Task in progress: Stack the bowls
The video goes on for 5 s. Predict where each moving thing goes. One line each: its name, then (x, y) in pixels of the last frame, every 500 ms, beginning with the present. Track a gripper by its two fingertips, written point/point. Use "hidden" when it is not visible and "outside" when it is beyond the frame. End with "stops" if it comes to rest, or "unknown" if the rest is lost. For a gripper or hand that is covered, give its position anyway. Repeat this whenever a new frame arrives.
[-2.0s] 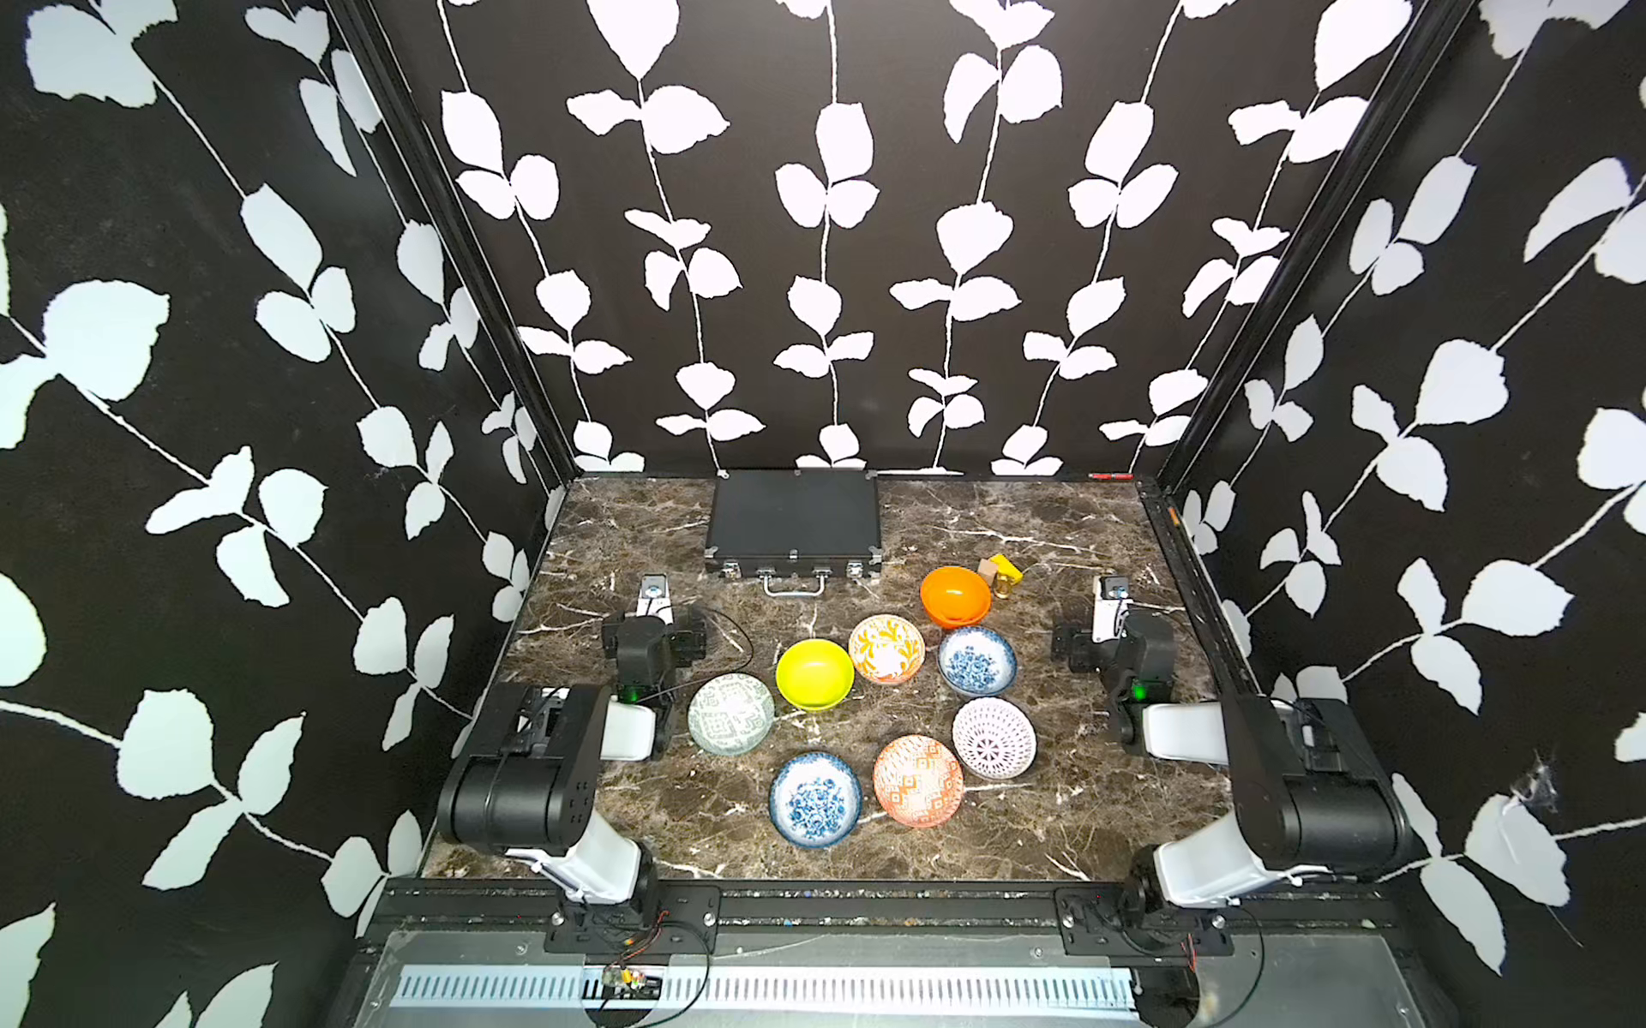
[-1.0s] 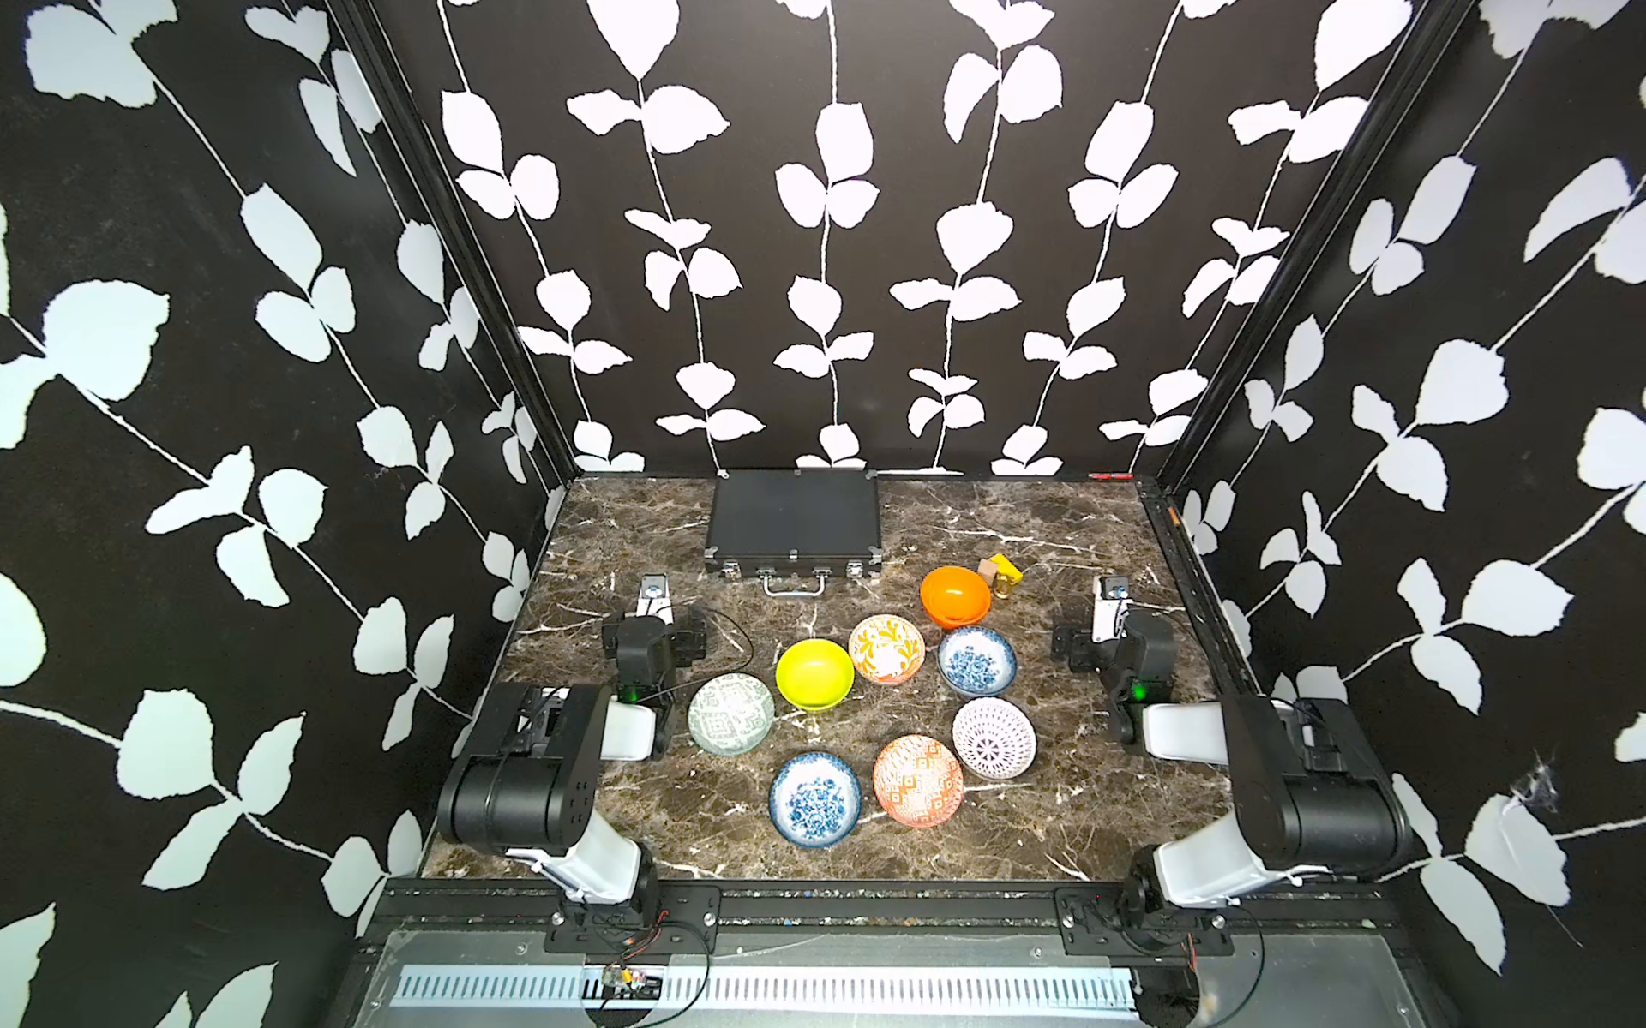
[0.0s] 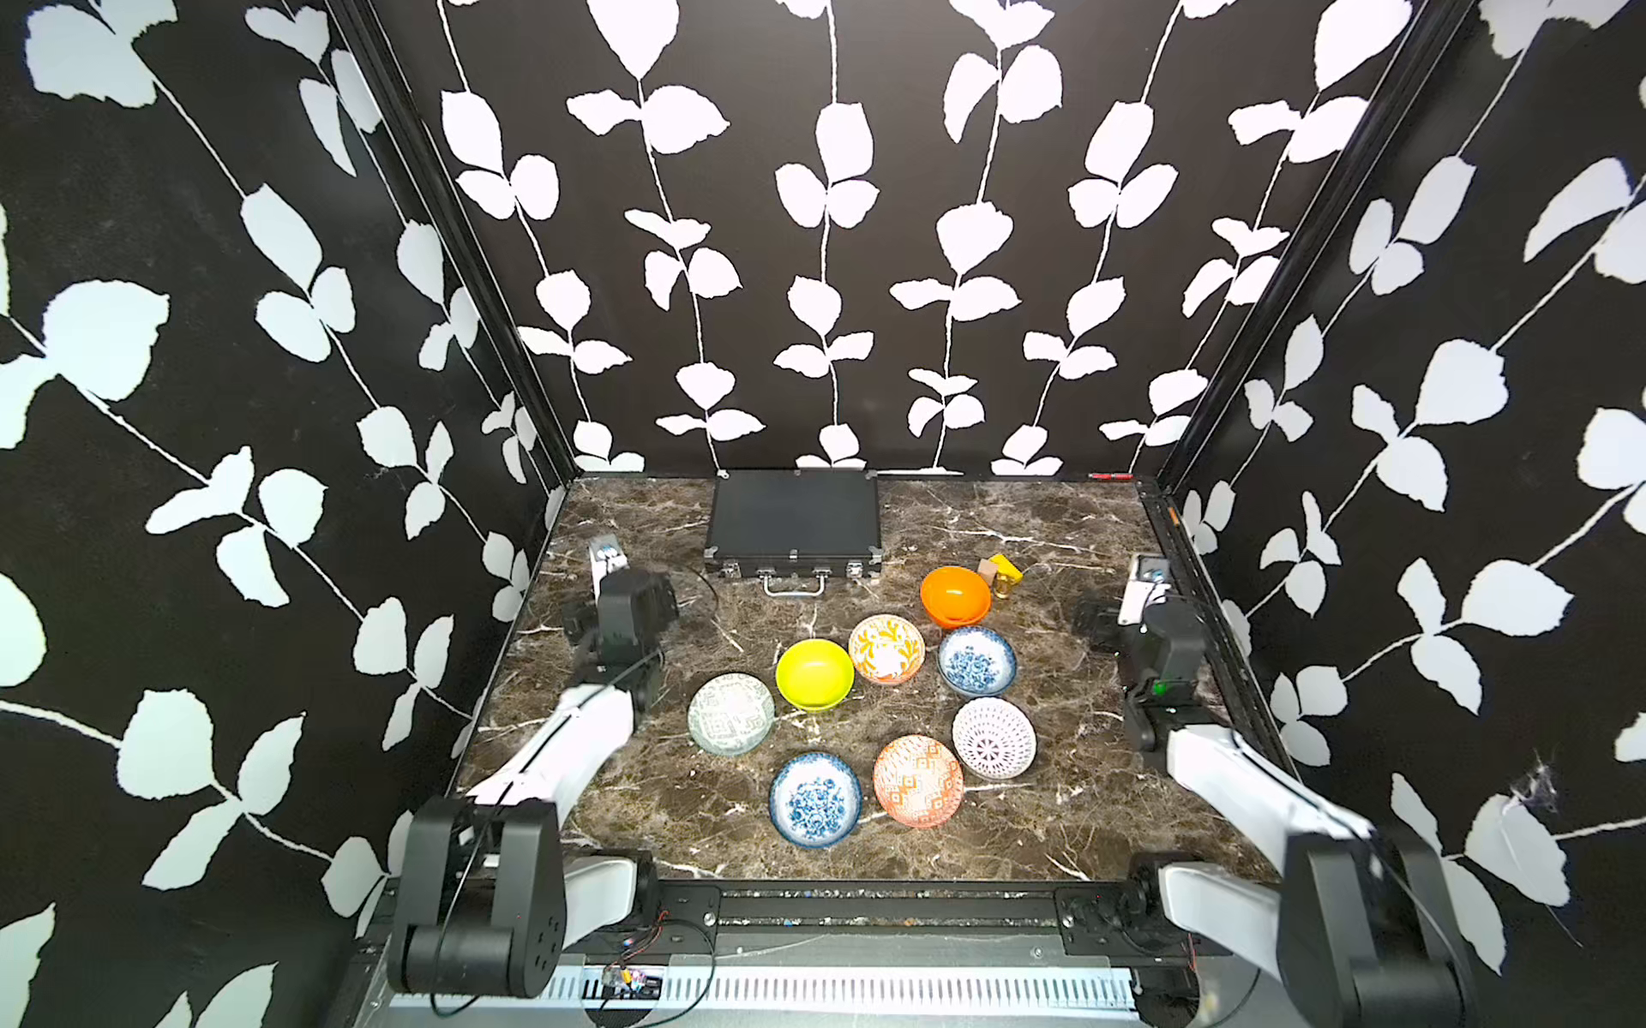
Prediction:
pale green patterned bowl: (730, 712) (730, 712) (730, 712) (730, 712) (730, 712) (730, 712) (731, 712) (736, 711) (740, 698) (738, 670) (736, 642)
robot's left gripper: (578, 597)/(644, 579) (563, 628)/(635, 604) (660, 689)/(728, 669) (665, 739)/(730, 714) (672, 741)/(728, 724) (663, 729)/(713, 707) (678, 729)/(718, 711) (695, 725)/(717, 715) (708, 713)/(709, 712) (697, 690)/(697, 690) (705, 660)/(705, 660)
robot's right gripper: (1087, 585)/(1154, 593) (1147, 602)/(1200, 646) (1027, 657)/(1080, 688) (978, 692)/(1035, 705) (977, 674)/(1034, 691) (989, 657)/(1046, 681) stops

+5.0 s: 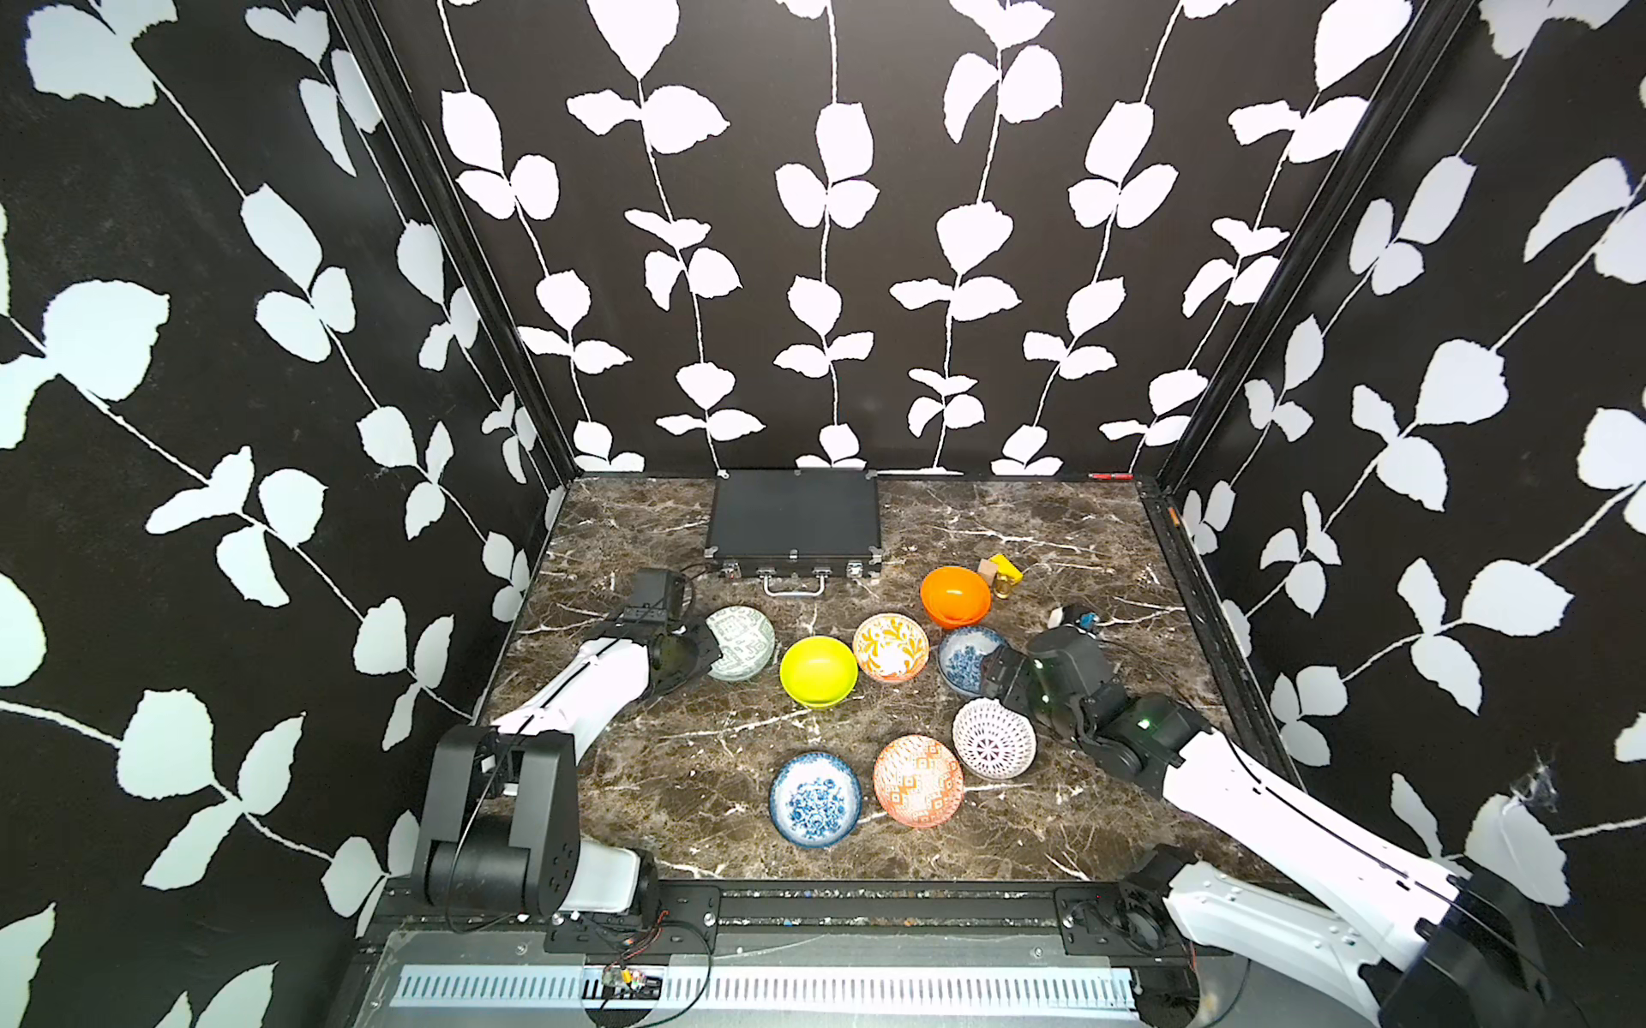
robot's left gripper: (705, 660)/(705, 660) (699, 655)/(699, 655) (695, 664)/(703, 659) (670, 668)/(720, 635) (665, 682)/(718, 649) (683, 686)/(735, 658) (688, 676)/(740, 650) (690, 676)/(742, 650) (690, 674)/(742, 649) (690, 675)/(742, 649) (694, 650)/(745, 625)
robot's right gripper: (984, 661)/(1037, 687) (982, 663)/(1037, 689) (982, 663)/(1036, 689) (973, 657)/(1027, 682) (939, 635)/(981, 652) (918, 626)/(950, 637) (909, 623)/(931, 629) (911, 631)/(931, 635) (912, 636)/(926, 639) (915, 633)/(919, 634) (913, 627)/(914, 627)

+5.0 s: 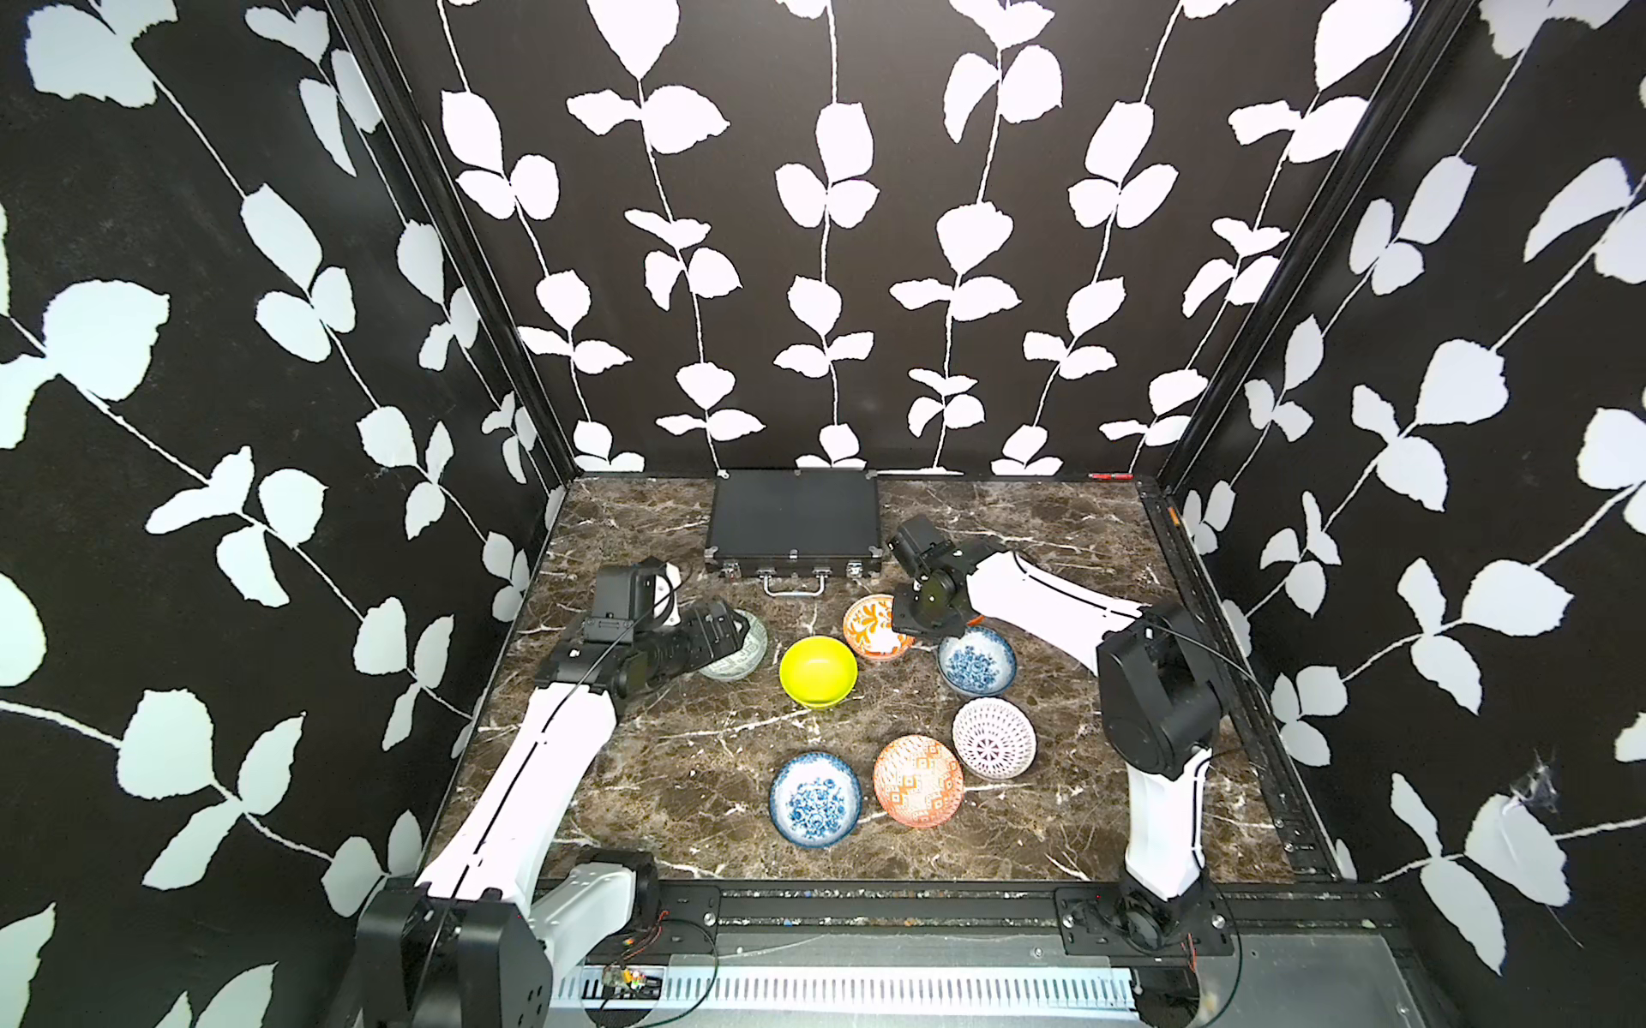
white bowl with orange flowers: (880, 627) (881, 612) (881, 594) (879, 586) (876, 589) (862, 594) (813, 608) (765, 621) (728, 632) stops
robot's left gripper: (694, 650)/(745, 625) (736, 612)/(786, 594) (784, 594)/(830, 580) (817, 589)/(850, 583) (823, 597)/(847, 593) (839, 594)/(841, 594) (834, 597)/(834, 597) (728, 588)/(728, 588) (689, 641)/(690, 641) (687, 648)/(687, 648) (697, 638)/(697, 638)
robot's right gripper: (913, 627)/(914, 627) (917, 611)/(919, 611) (914, 597)/(915, 597) (912, 589)/(914, 589) (909, 591)/(910, 591) (906, 593)/(907, 593) (884, 582)/(923, 590) (912, 600)/(959, 612) (930, 610)/(983, 625) stops

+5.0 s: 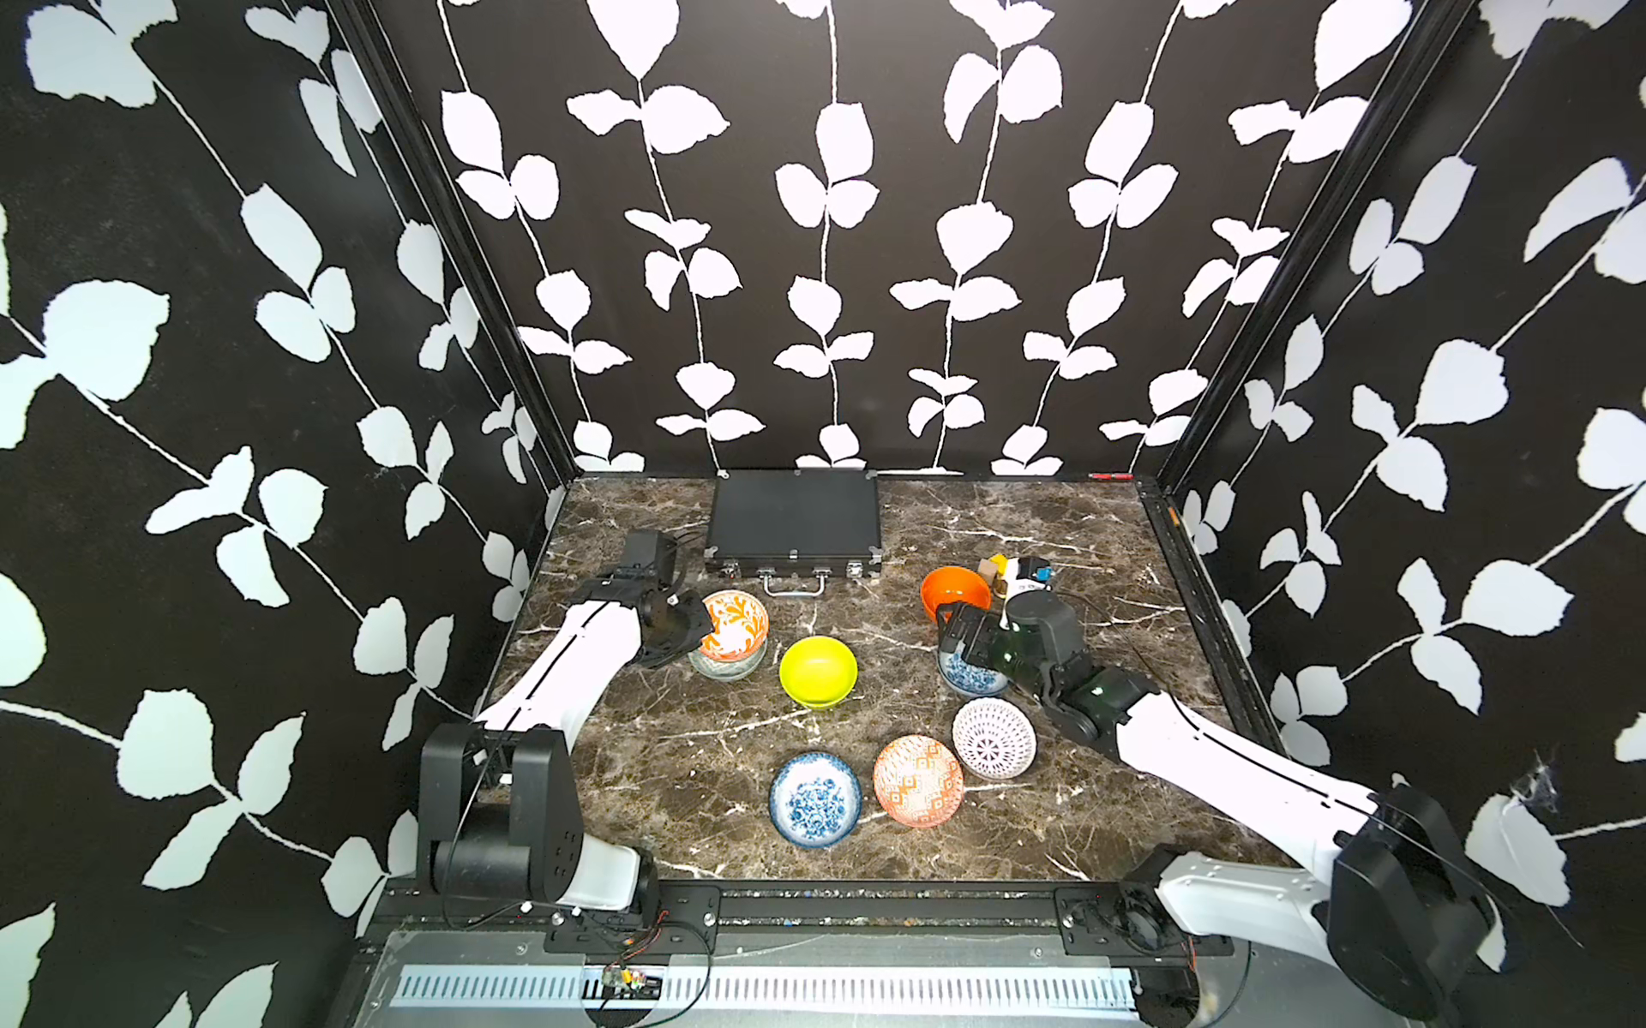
yellow bowl: (818, 671) (818, 671) (818, 671) (818, 671) (818, 671) (818, 671) (818, 671) (817, 663) (815, 650) (813, 637) (813, 632)
robot's left gripper: (697, 638)/(697, 638) (697, 650)/(697, 650) (695, 652)/(697, 651) (678, 655)/(711, 635) (654, 646)/(712, 617) stops
robot's right gripper: (939, 609)/(990, 625) (937, 610)/(988, 625) (936, 610)/(987, 626) (933, 614)/(982, 629) (853, 622)/(897, 630) (833, 649)/(867, 651) (840, 662)/(859, 662) (850, 666)/(851, 666) (850, 637)/(851, 637) (844, 633)/(845, 634) (842, 625)/(868, 630)

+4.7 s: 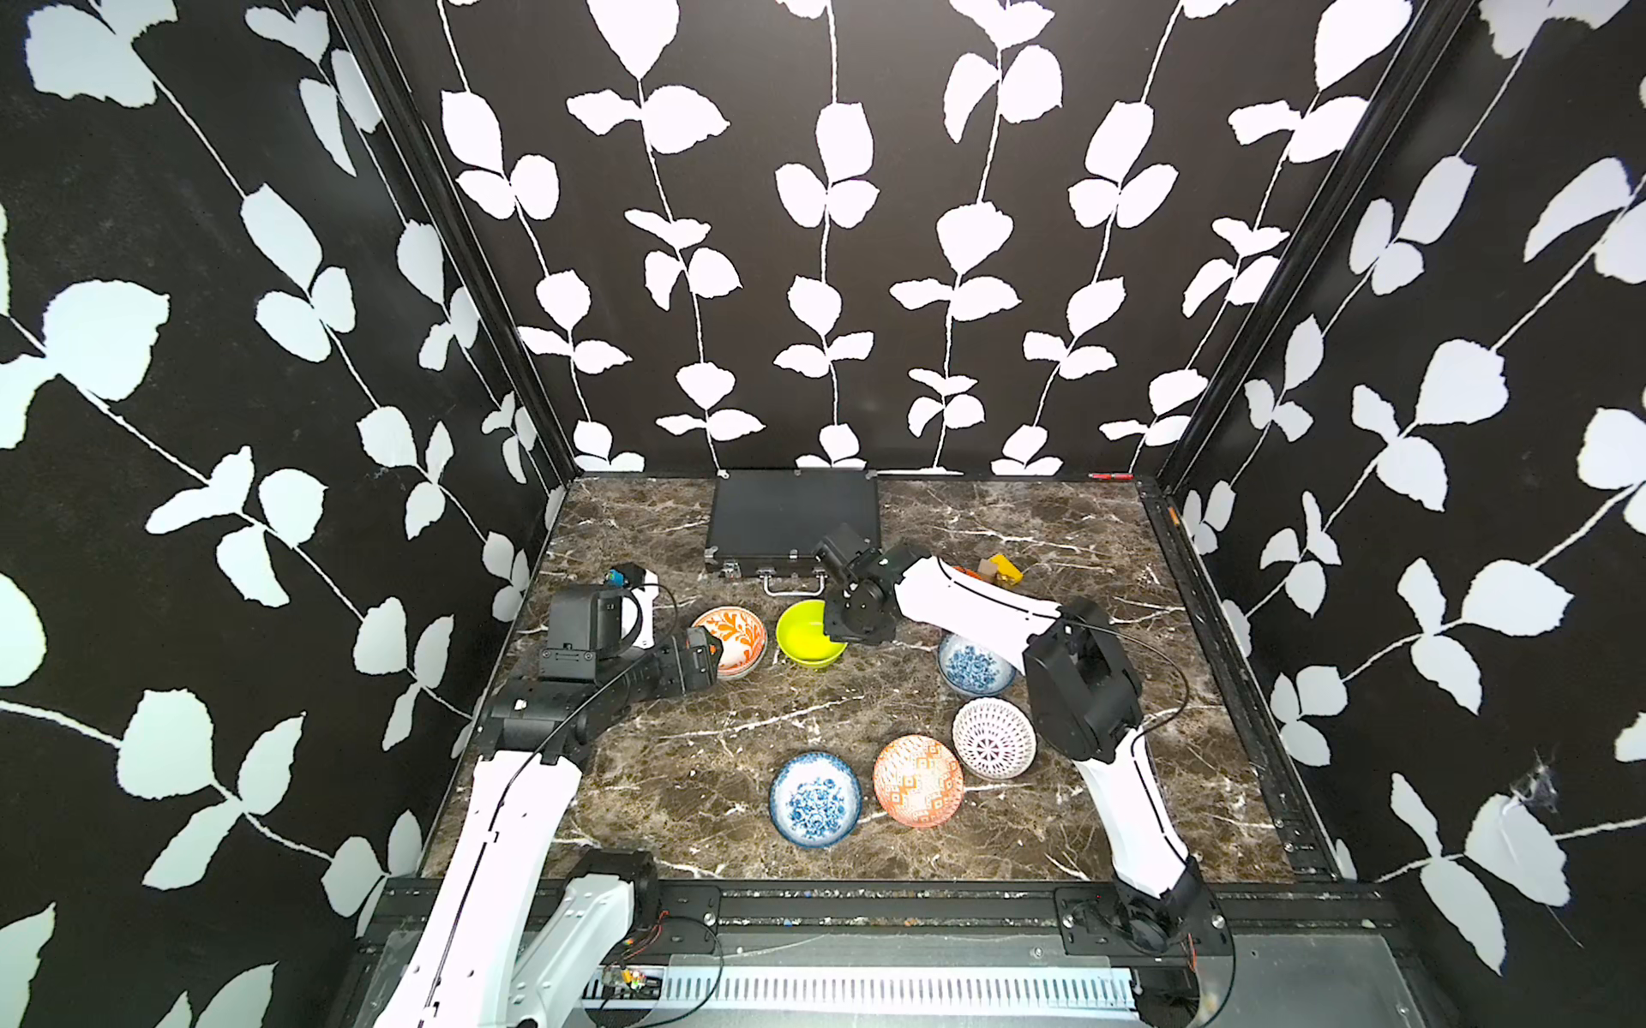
plain orange bowl: (954, 596) (954, 596) (954, 596) (954, 596) (954, 596) (944, 581) (857, 573) (823, 609) (815, 617) stops
robot's right gripper: (835, 633)/(853, 636) (877, 592)/(904, 598) (966, 582)/(993, 590) (974, 597)/(992, 602) (975, 604)/(984, 607) (970, 589)/(971, 589) (889, 577)/(891, 577) (855, 610)/(857, 610) (846, 615)/(847, 615) (844, 623)/(846, 623) (831, 617)/(850, 617)

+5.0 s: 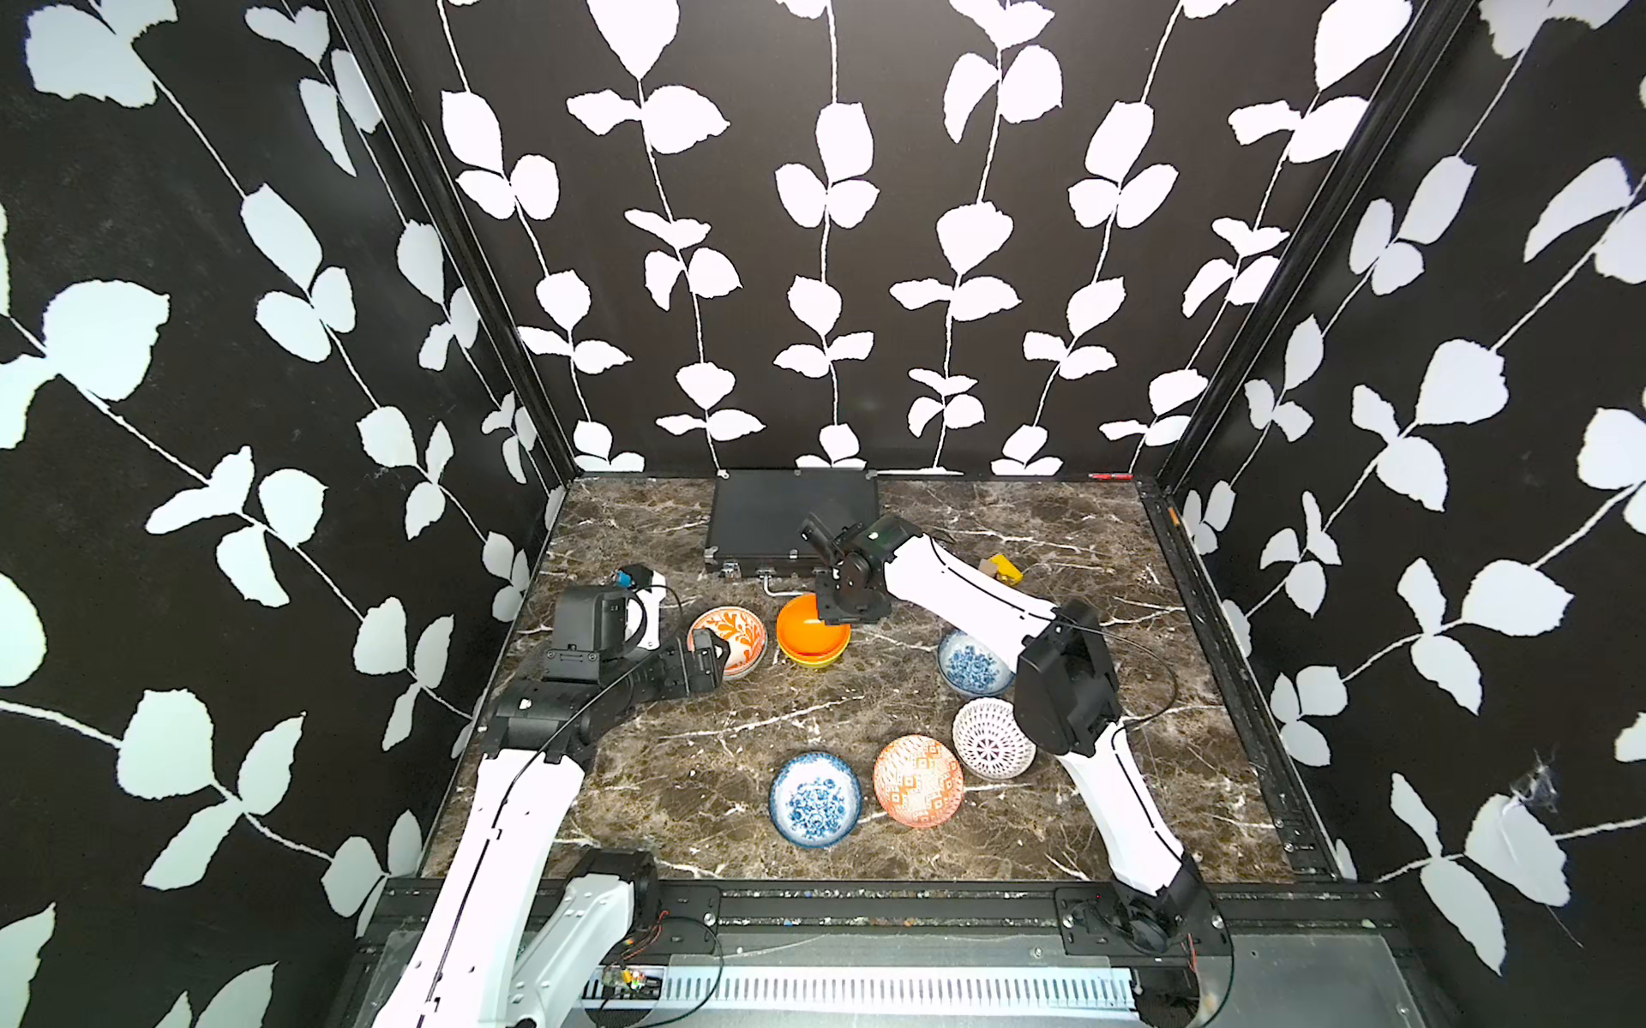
blue floral bowl: (977, 660) (977, 660) (977, 660) (977, 660) (950, 639) (924, 618) (902, 616) stops
robot's left gripper: (665, 658)/(727, 648) (663, 658)/(725, 648) (663, 658)/(725, 648) (662, 659)/(725, 648) (659, 659)/(723, 648) (659, 659)/(722, 648) (659, 659)/(722, 648) (659, 659)/(722, 648) (659, 659)/(722, 648) (735, 700)/(793, 697) (732, 767)/(784, 765)
robot's right gripper: (831, 617)/(850, 617) (867, 587)/(896, 588) (998, 655)/(1029, 664) (998, 671)/(1025, 680) (992, 662)/(995, 664) (952, 625)/(954, 625) (925, 623)/(927, 624) (925, 628)/(927, 629) (915, 630)/(941, 638) (935, 599)/(973, 612) (965, 645)/(1021, 667)

